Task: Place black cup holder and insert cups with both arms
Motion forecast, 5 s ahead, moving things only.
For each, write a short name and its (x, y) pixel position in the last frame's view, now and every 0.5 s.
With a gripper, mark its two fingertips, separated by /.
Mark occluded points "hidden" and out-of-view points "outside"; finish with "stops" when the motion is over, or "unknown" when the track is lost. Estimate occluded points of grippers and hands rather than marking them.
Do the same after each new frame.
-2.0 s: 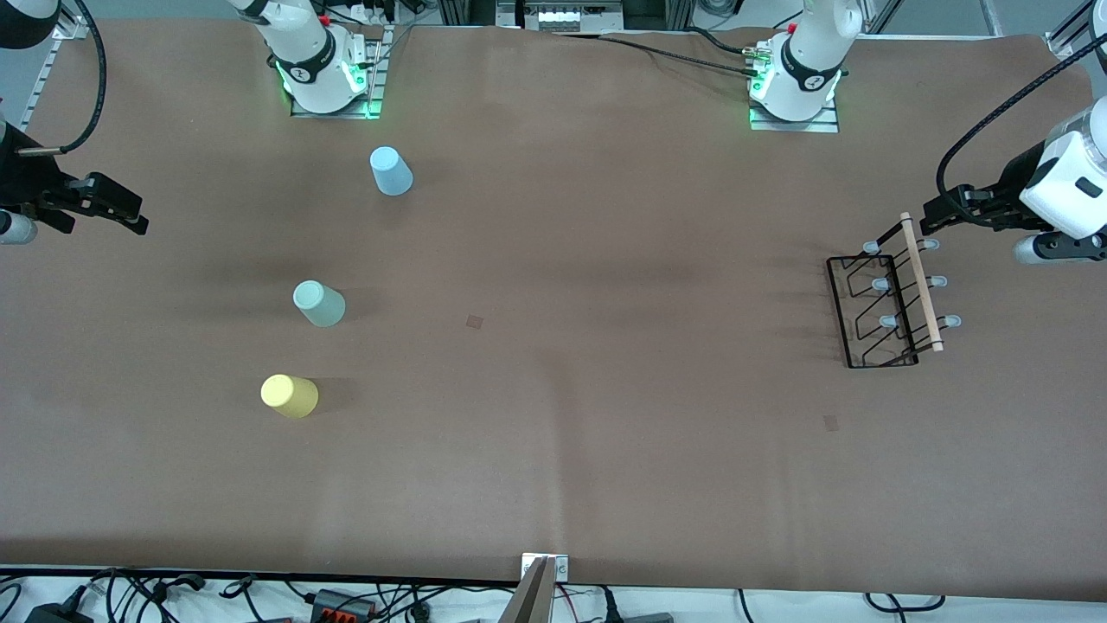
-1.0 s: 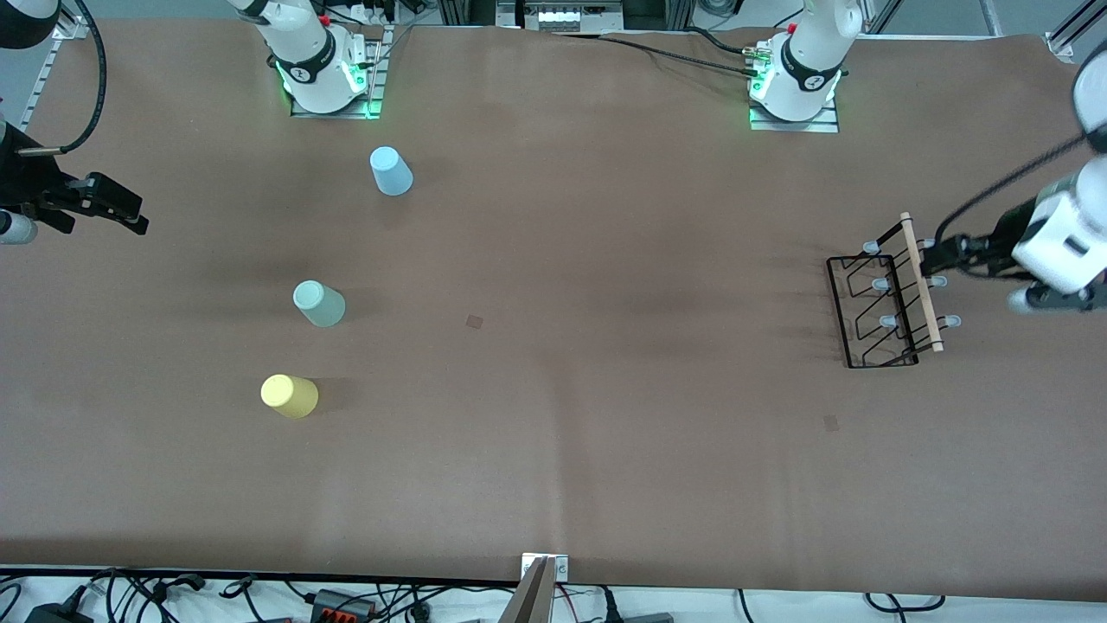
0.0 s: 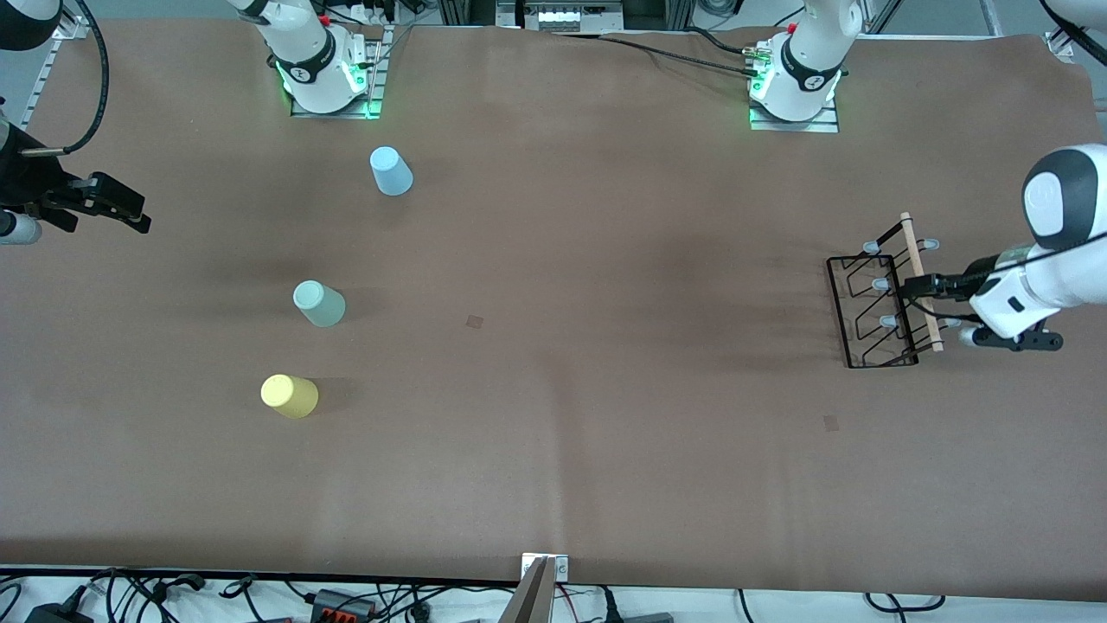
black wire cup holder with wooden handle: (891, 298) (891, 298) (891, 298) (891, 298) (885, 296) (879, 295) (834, 285) (734, 264) (647, 258) (586, 254) (565, 255)
robot's left gripper: (904, 293)/(955, 296) (896, 278)/(943, 281) (898, 276)/(941, 279) (899, 275)/(929, 277) (908, 277)/(916, 278) (910, 278)/(918, 278) (866, 264)/(874, 265) (746, 240)/(755, 241) (647, 238)/(656, 239) (585, 235)/(593, 235) (559, 232)/(568, 233)
robot's right gripper: (77, 226)/(144, 227) (79, 224)/(146, 225) (97, 228)/(163, 227) (95, 236)/(161, 235) (74, 236)/(141, 238) (53, 238)/(122, 241) (55, 243)/(124, 245) (56, 243)/(125, 246) (149, 279)/(210, 277) (218, 294)/(272, 292) (271, 301)/(319, 301)

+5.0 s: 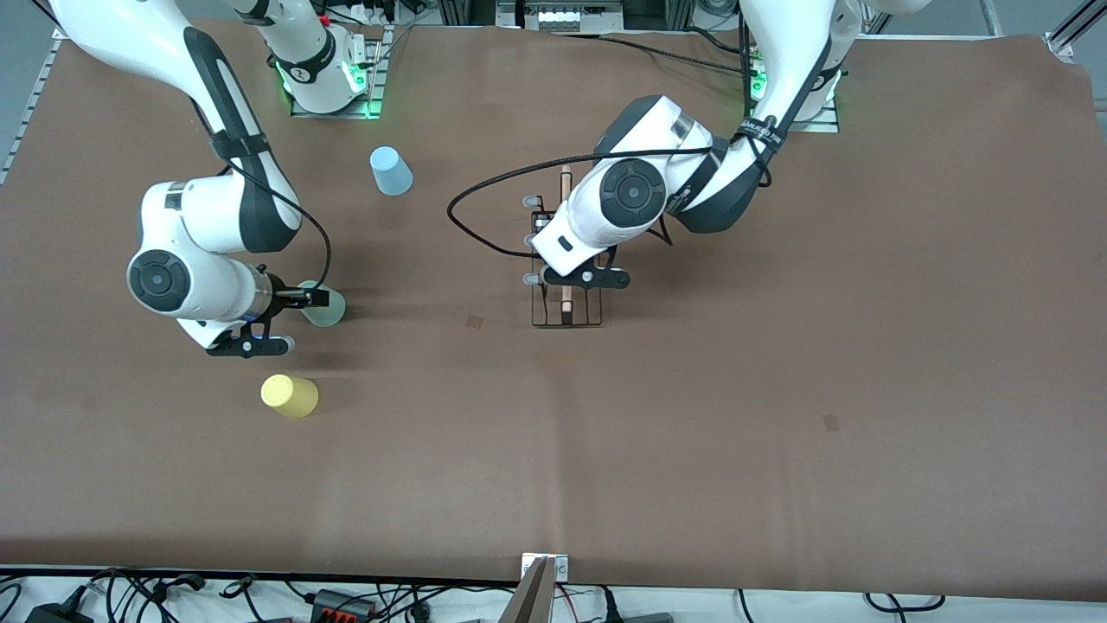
pale green cup: (318, 303) (318, 303) (318, 303) (318, 303) (317, 303) (333, 292) (350, 280) (395, 260) (472, 231) (503, 223) hidden
robot's left gripper: (560, 232)/(569, 233) (545, 236)/(554, 237) (544, 238)/(553, 238) (536, 247)/(571, 243) (582, 248)/(630, 239) (705, 257)/(763, 247) (829, 232)/(895, 218) (875, 244)/(942, 235) (888, 231)/(955, 228) stops
robot's right gripper: (270, 302)/(318, 301) (277, 296)/(323, 300) (284, 297)/(329, 303) (284, 296)/(329, 302) (286, 292)/(327, 298) (291, 295)/(323, 299) (287, 289)/(323, 291) (378, 246)/(415, 239) (451, 217)/(486, 207) (481, 217)/(515, 207) (496, 208)/(530, 199)

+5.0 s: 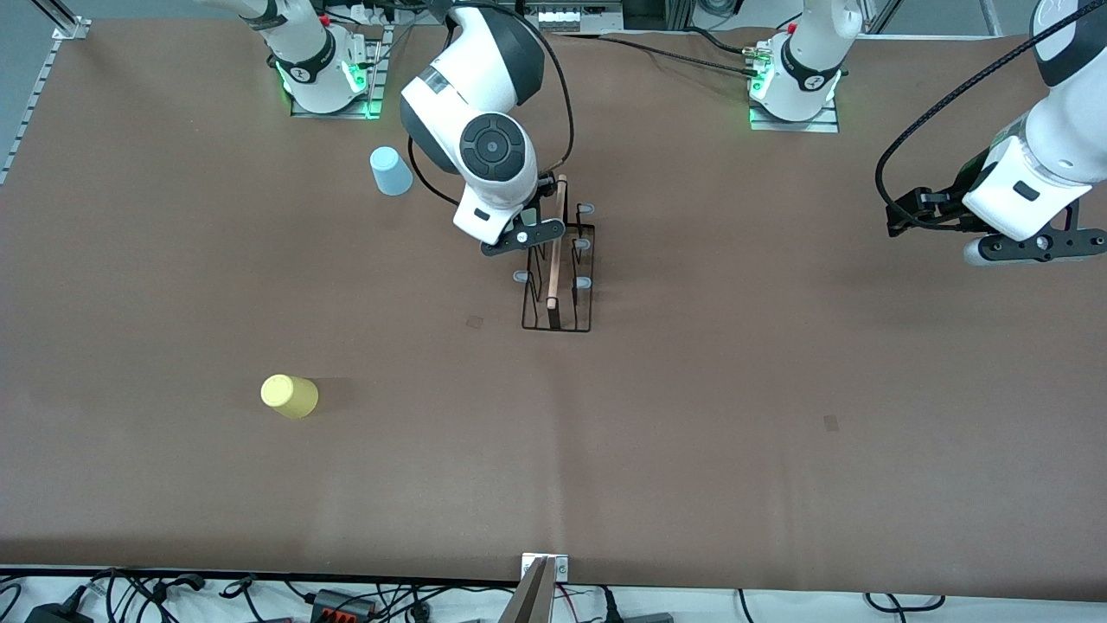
robot's right gripper: (496, 208)/(530, 199) (497, 204)/(532, 199) (503, 191)/(539, 190) (505, 188)/(540, 188) (506, 190)/(541, 190) (512, 199)/(546, 198) (508, 203)/(554, 204) (475, 209)/(529, 213) (313, 291)/(368, 305) (247, 350)/(297, 366) (232, 395)/(282, 400)

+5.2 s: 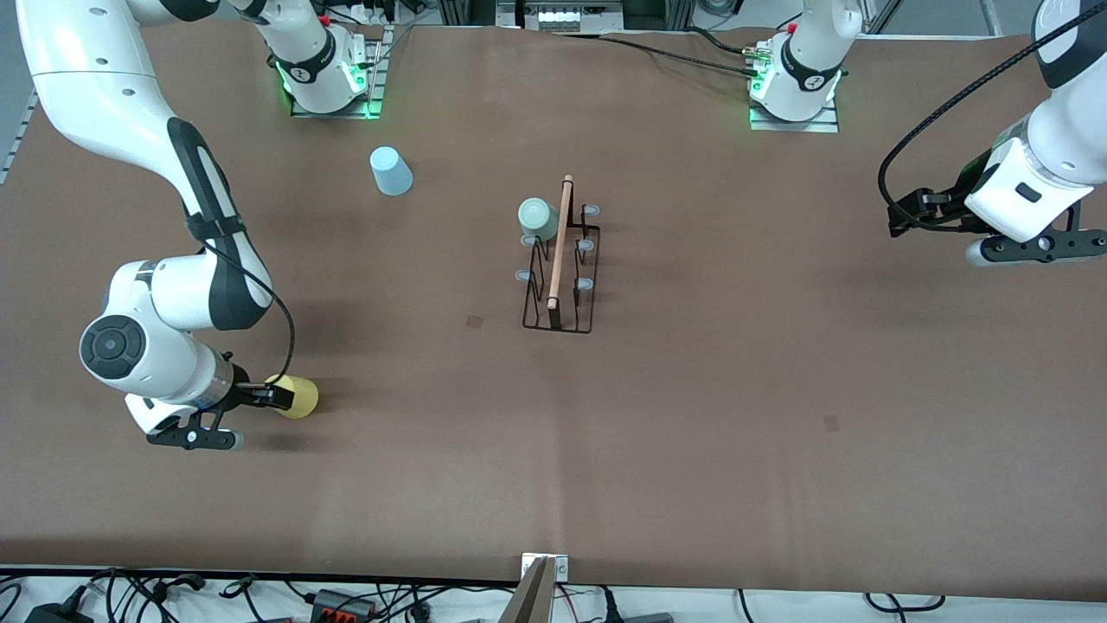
yellow cup: (289, 395) (289, 395) (289, 395) (289, 395) (288, 396) (317, 381) (398, 334) (479, 288) (521, 269) (524, 278) (526, 282)
robot's right gripper: (234, 400)/(283, 405) (237, 401)/(286, 404) (243, 399)/(291, 401) (249, 399)/(297, 397) (265, 398)/(299, 397) (267, 401)/(300, 400) (329, 352)/(366, 347) (441, 292)/(478, 289) (506, 260)/(543, 260) (502, 275)/(538, 275) (503, 282)/(539, 282)

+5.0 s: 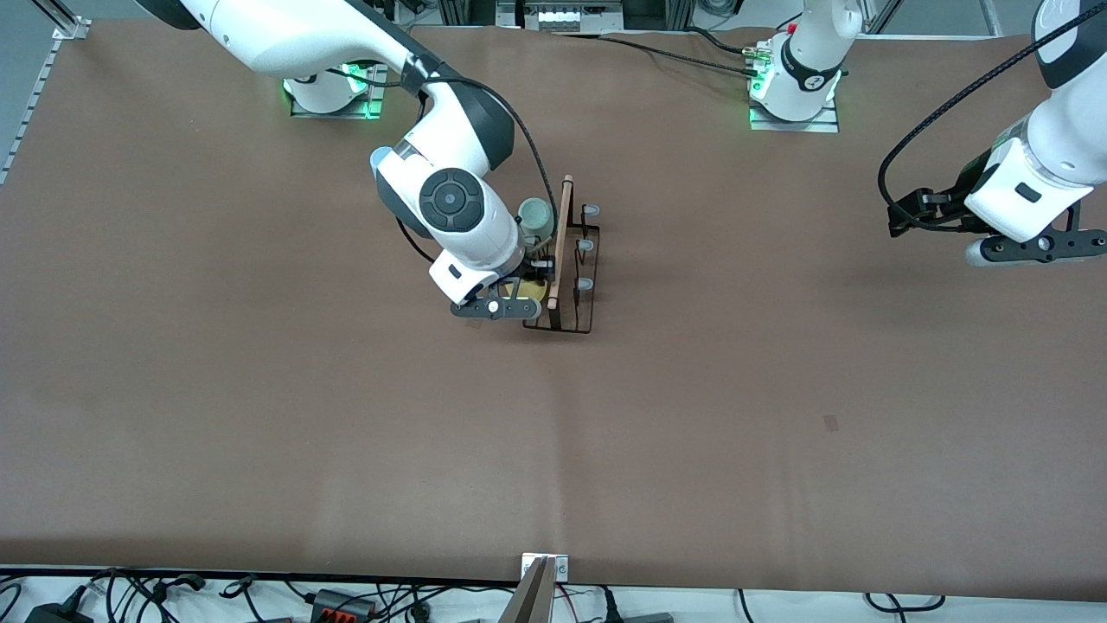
robot's right gripper: (503, 281)/(539, 282) (503, 284)/(539, 284) (501, 284)/(544, 284) (492, 290)/(544, 292) (411, 307)/(468, 318) (268, 332)/(326, 347) (114, 342)/(177, 352) (23, 308)/(91, 316) (47, 279)/(115, 285) (63, 253)/(130, 257) (58, 247)/(126, 250)

